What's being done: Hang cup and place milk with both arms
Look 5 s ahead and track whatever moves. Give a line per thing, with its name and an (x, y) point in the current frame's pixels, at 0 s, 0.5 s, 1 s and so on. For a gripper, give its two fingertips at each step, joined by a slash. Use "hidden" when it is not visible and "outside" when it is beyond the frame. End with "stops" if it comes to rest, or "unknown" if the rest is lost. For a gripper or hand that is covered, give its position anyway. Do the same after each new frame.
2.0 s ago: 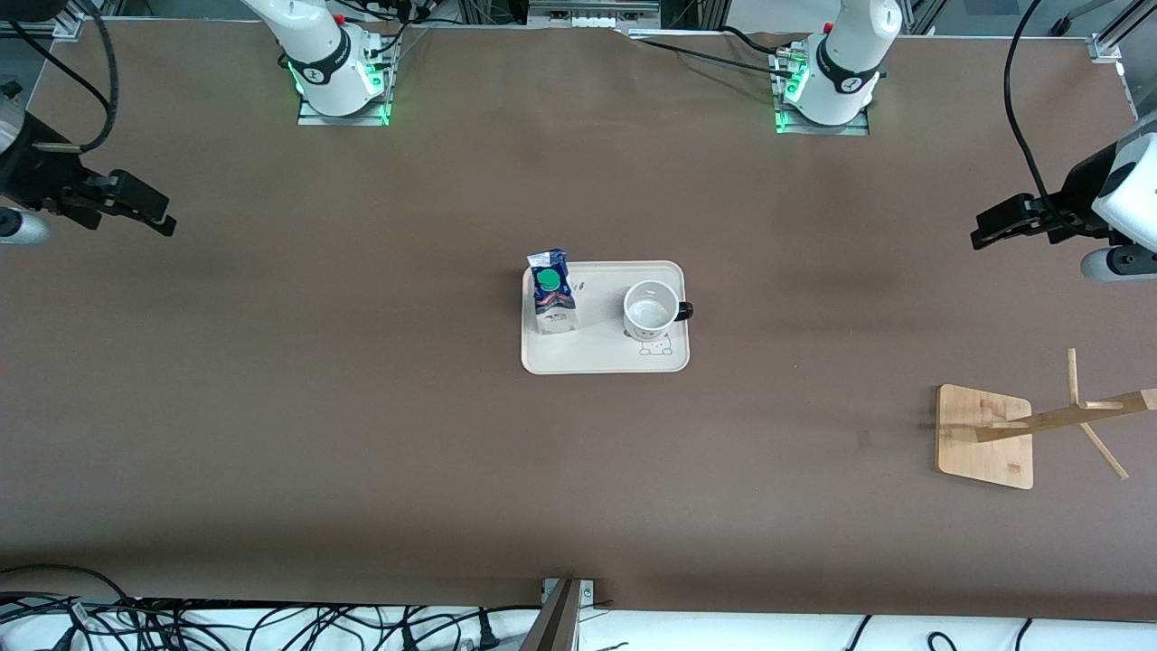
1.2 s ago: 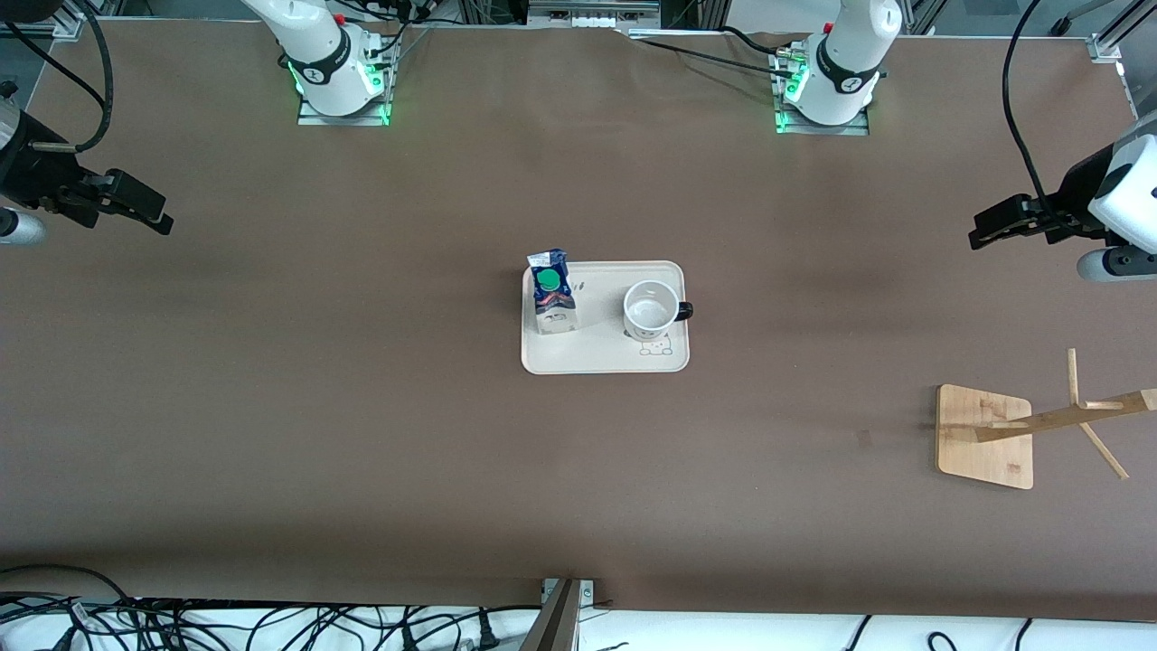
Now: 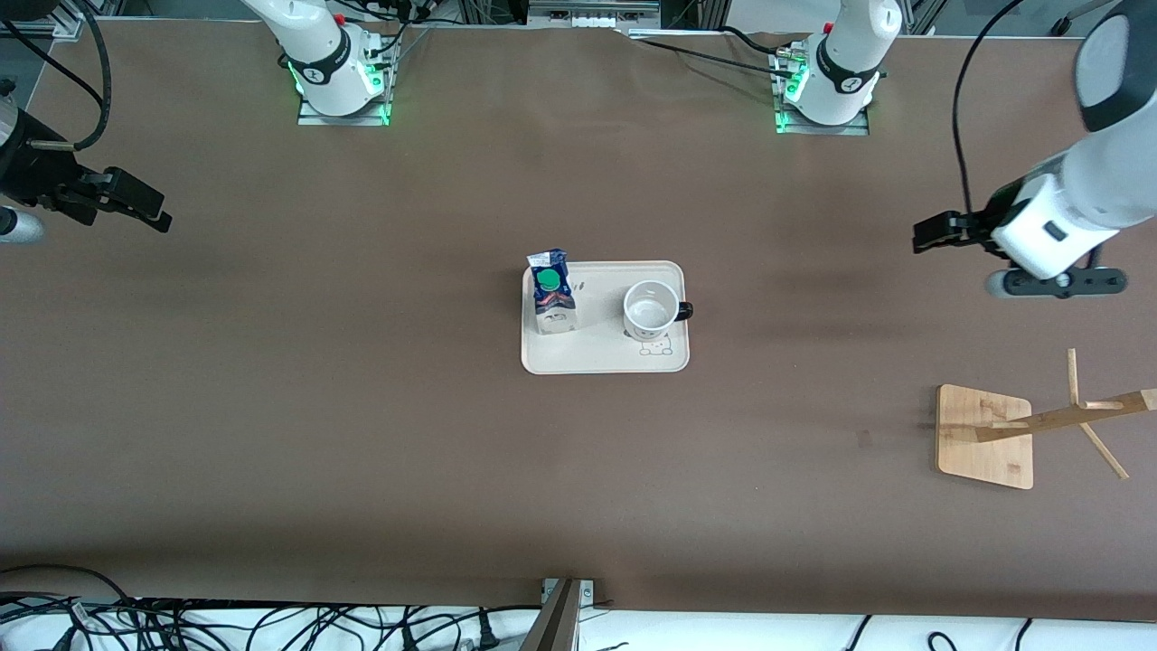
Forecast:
robot's left gripper: (918, 245)/(983, 244) (851, 246)/(912, 250) (808, 264)/(865, 272) (762, 283)/(817, 283) (755, 291)/(807, 277) (730, 300)/(776, 275) (716, 305)/(757, 276) (696, 303)/(730, 264) (696, 304)/(721, 259) (671, 303)/(693, 259) (655, 294)/(678, 250)

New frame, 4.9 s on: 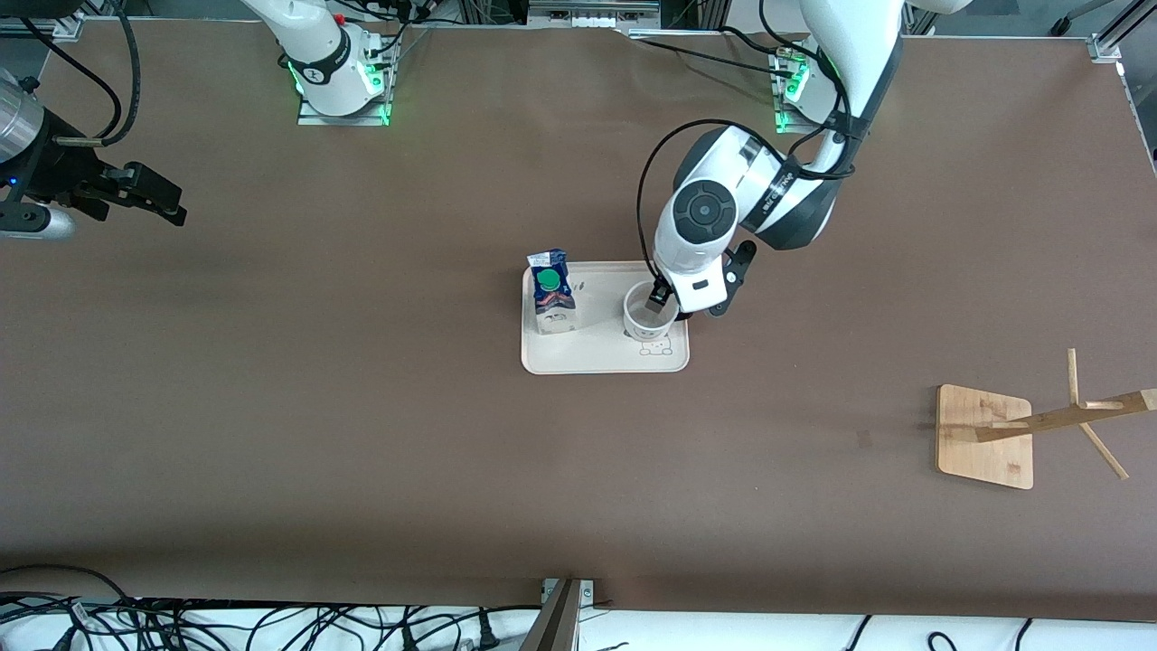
white smiley mug: (653, 311) (653, 311) (653, 311) (652, 309) (649, 304) (647, 300) (660, 287) (701, 259) (786, 262) (852, 264) (938, 277)
robot's left gripper: (658, 295)/(681, 252) (649, 297)/(671, 255) (649, 304)/(671, 263) (651, 303)/(664, 279) (656, 295)/(659, 292) (657, 293)/(659, 290) (661, 268)/(664, 265) (715, 240)/(719, 237) (816, 251)/(821, 250) (884, 258)/(889, 258) (977, 273)/(983, 274)
robot's right gripper: (108, 214)/(179, 219) (108, 214)/(179, 219) (108, 214)/(179, 219) (108, 214)/(179, 219) (108, 213)/(179, 219) (109, 211)/(180, 216) (111, 206)/(182, 211) (135, 205)/(205, 208) (276, 231)/(340, 220) (445, 257)/(505, 252) (519, 263)/(576, 258)

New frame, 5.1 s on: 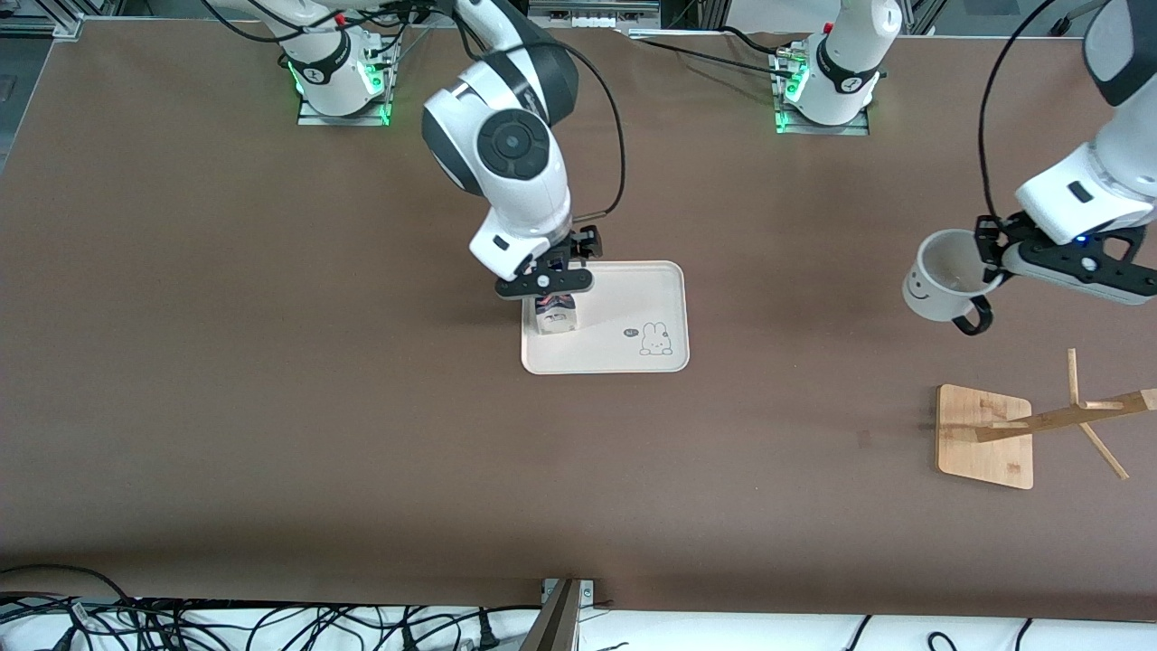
white smiley mug: (949, 278) (966, 305) (982, 332) (1010, 357) (1038, 366) (1039, 373) (1033, 378) (1042, 377) (1050, 380) (1055, 387) (1063, 419)
blue and white milk carton: (551, 293) (552, 292) (553, 290) (542, 277) (435, 290) (316, 308) (270, 298) (279, 298) stops
robot's left gripper: (986, 276)/(992, 278) (1045, 309)/(1052, 311) (1048, 337)/(1055, 339) (1046, 351)/(1052, 353) (1080, 360)/(1086, 362) (1079, 367)/(1085, 369) (1071, 373)/(1078, 375) (1080, 372)/(1086, 374) (1092, 372)/(1098, 373) (1100, 372)/(1106, 374) (1089, 369)/(1116, 376)
robot's right gripper: (523, 266)/(578, 261) (528, 275)/(580, 269) (541, 277)/(566, 274) (536, 248)/(557, 246) (410, 264)/(434, 261) (276, 299)/(298, 298) (233, 290)/(253, 291) (249, 294)/(268, 294) (251, 291)/(279, 288) (227, 288)/(277, 281) (134, 255)/(199, 243)

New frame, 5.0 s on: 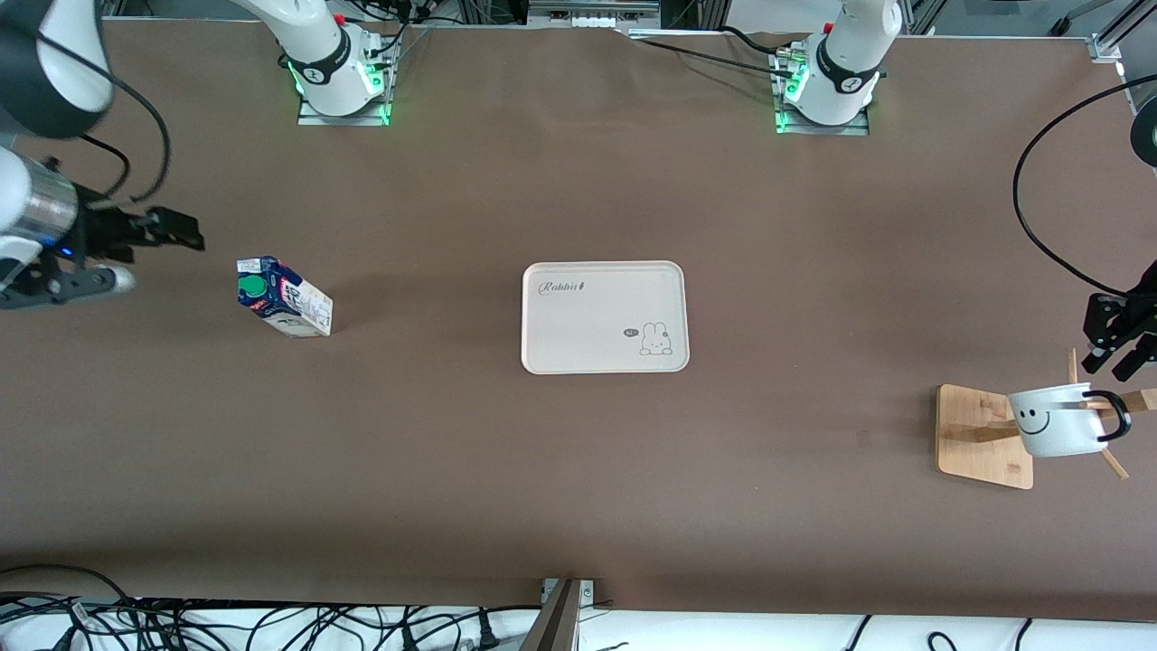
robot's left gripper: (1090, 370)/(1115, 376) (1059, 335)/(1125, 358) (1049, 308)/(1109, 327) (1033, 264)/(1102, 278) (961, 244)/(1031, 257) (931, 248)/(998, 263) (924, 229)/(991, 240) (943, 220)/(1012, 224) (965, 204)/(1040, 206) (957, 224)/(1031, 226) (957, 239)/(1030, 241)
robot's right gripper: (137, 256)/(201, 245) (82, 220)/(154, 209) (70, 204)/(142, 197) (45, 180)/(118, 182) (42, 188)/(116, 192) (48, 182)/(121, 187) stops

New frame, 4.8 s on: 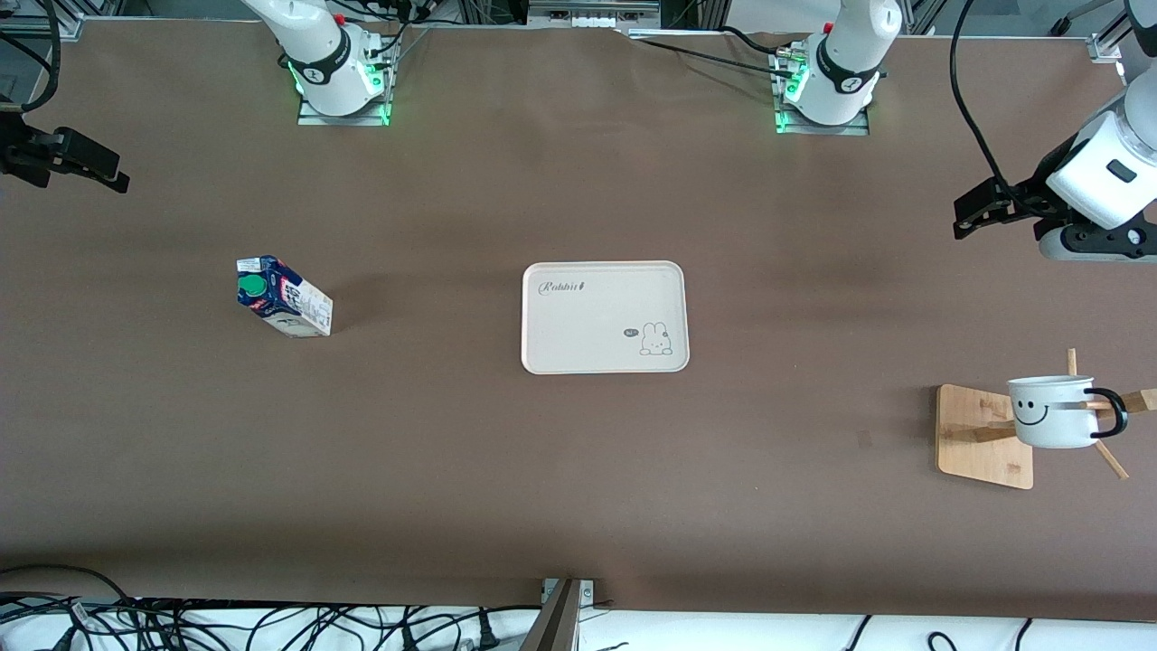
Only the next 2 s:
robot's left gripper: (958, 233)/(1032, 234) (955, 238)/(1026, 239) (961, 237)/(1036, 239) (966, 198)/(1040, 195) (961, 197)/(1034, 195)

